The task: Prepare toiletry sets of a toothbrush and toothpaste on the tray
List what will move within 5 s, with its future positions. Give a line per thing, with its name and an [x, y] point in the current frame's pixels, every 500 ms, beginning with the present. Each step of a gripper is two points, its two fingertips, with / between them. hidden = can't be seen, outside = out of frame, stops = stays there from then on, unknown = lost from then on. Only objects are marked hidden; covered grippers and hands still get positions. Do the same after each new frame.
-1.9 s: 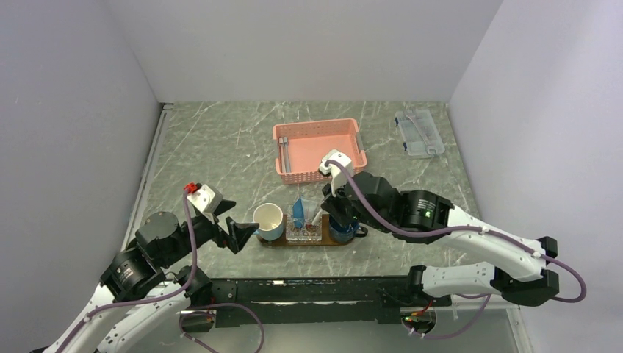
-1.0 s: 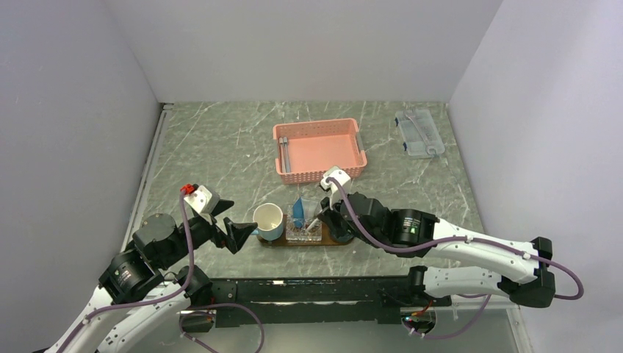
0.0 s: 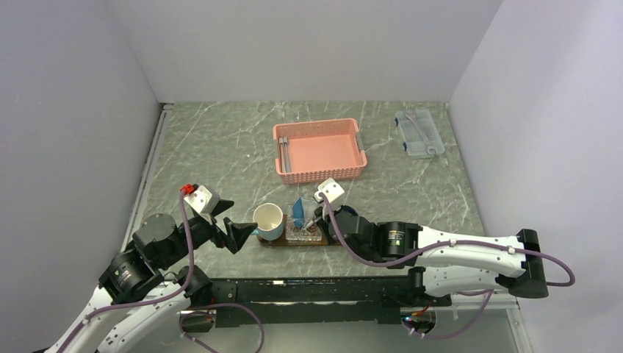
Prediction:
robot's right gripper: [316, 217]/[318, 215] [316, 219]/[318, 218] [315, 222]/[319, 219] [315, 225]/[319, 221] [314, 225]/[318, 223] [312, 227]/[322, 221] [309, 214]/[321, 207] [304, 169]/[317, 163] [292, 151]/[304, 146] [290, 153]/[302, 149] [287, 160]/[297, 156]

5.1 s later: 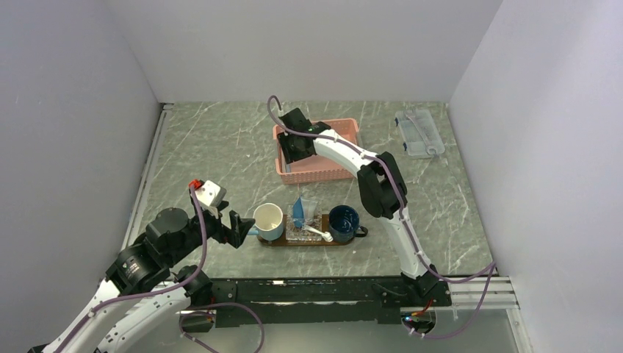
light blue toothbrush: [287, 155] [287, 155] [288, 155] [290, 154] [295, 149] [302, 139] [312, 136] [321, 166] [321, 213] [312, 244] [304, 250]
robot's left gripper: [228, 203]/[254, 219] [228, 203]/[254, 219] [227, 202]/[253, 218] [227, 202]/[253, 218] [227, 202]/[253, 218] [228, 203]/[254, 219] [232, 204]/[257, 221] [247, 206]/[267, 228] [260, 209]/[274, 235] [274, 219]/[278, 248] [276, 227]/[277, 248]
robot's right gripper: [288, 162]/[297, 159] [286, 163]/[295, 160] [289, 164]/[294, 162] [291, 163]/[294, 162] [297, 156]/[299, 155] [304, 145]/[306, 144] [312, 139]/[315, 138] [321, 171]/[323, 170] [324, 221]/[325, 219] [315, 251]/[315, 248] [307, 254]/[307, 252]

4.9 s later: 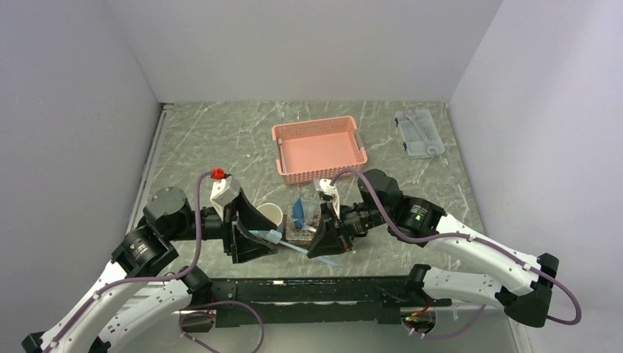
light blue toothbrush: [304, 250] [303, 250] [303, 249] [301, 248] [293, 247] [267, 235] [263, 222] [272, 221] [279, 218] [284, 222] [288, 225]
robot's left gripper: [276, 227]/[277, 249] [278, 234]/[279, 243] [279, 232]/[280, 244] [281, 235]/[281, 239] [271, 233]/[272, 237] [251, 225]/[254, 228] [254, 214]/[257, 216] [266, 214]/[270, 216] [271, 210]/[275, 212] [274, 213]/[278, 216] [278, 218]/[282, 220]
robot's right gripper: [307, 254]/[307, 251] [306, 255]/[306, 252] [306, 253]/[305, 250] [306, 252]/[306, 249] [312, 240]/[314, 227] [320, 216]/[327, 205] [323, 207]/[331, 199] stops

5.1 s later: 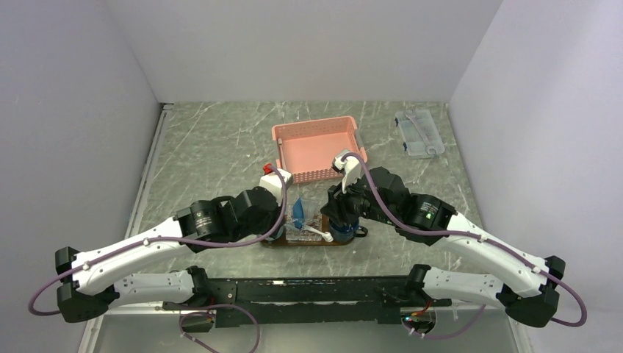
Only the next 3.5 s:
robot's left gripper: [280, 218]/[284, 220] [282, 219]/[286, 222] [283, 219]/[287, 221] [280, 218]/[289, 222] [278, 216]/[290, 223] [266, 208]/[286, 220] [245, 195]/[274, 210] [210, 184]/[242, 191]
robot's right gripper: [321, 209]/[329, 202] [321, 209]/[329, 202] [321, 209]/[329, 202] [321, 211]/[329, 203] [321, 211]/[330, 203] [322, 209]/[336, 197] [337, 189]/[356, 180] [373, 162]/[394, 163]

